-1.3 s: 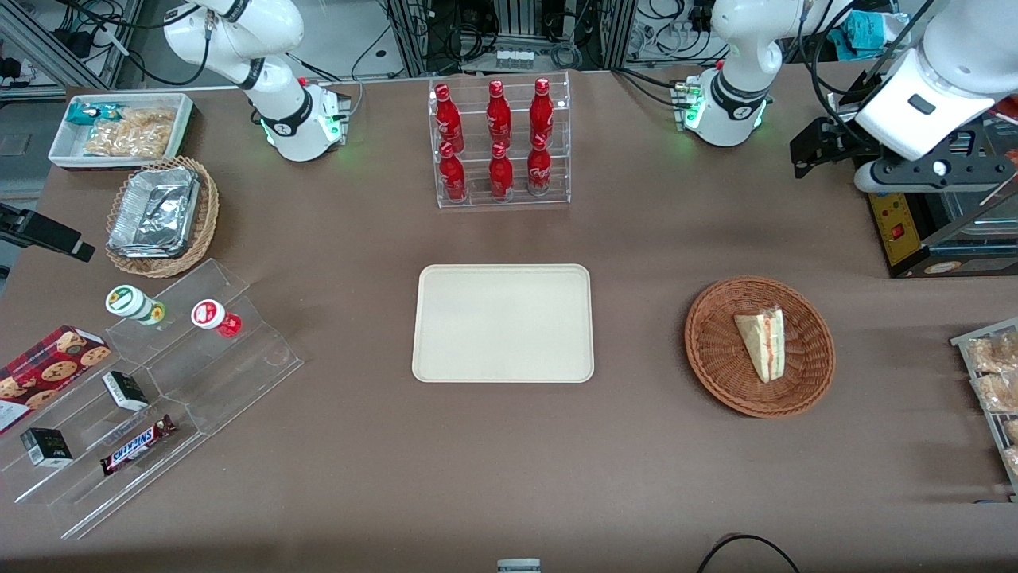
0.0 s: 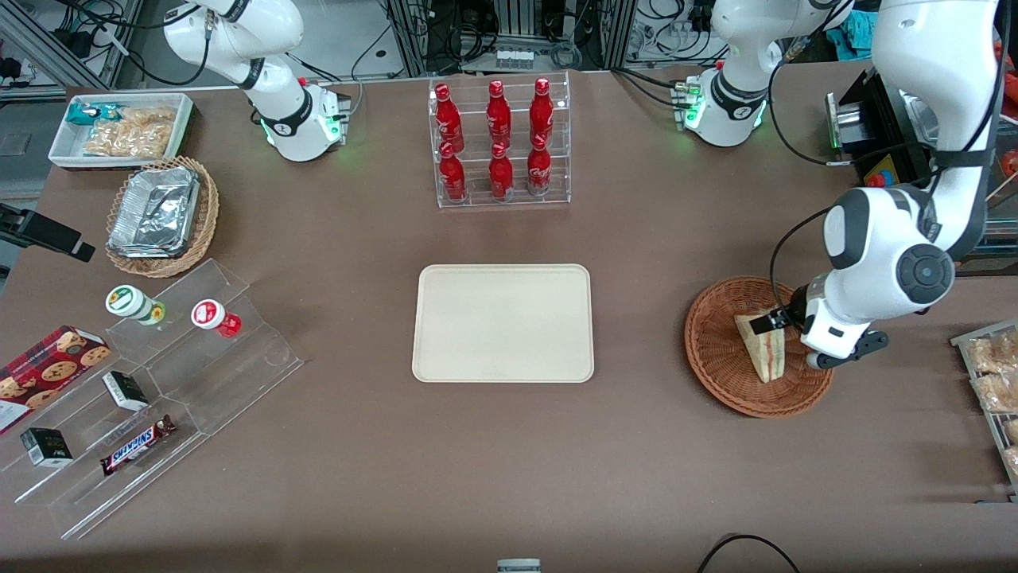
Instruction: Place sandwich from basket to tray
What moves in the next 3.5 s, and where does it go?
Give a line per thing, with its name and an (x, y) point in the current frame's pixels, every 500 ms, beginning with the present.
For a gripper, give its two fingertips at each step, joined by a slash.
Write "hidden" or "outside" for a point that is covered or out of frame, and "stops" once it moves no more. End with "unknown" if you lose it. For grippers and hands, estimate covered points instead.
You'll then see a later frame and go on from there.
wedge sandwich: (762, 342) (761, 345) (751, 343) (666, 326) (546, 317) (513, 326) stops
robot gripper: (754, 325)/(763, 329) (752, 333)/(774, 335) (741, 331)/(768, 333) (654, 320)/(679, 322) (534, 323)/(557, 323) (502, 336)/(525, 336) (564, 318)/(583, 320) (709, 261)/(720, 269)

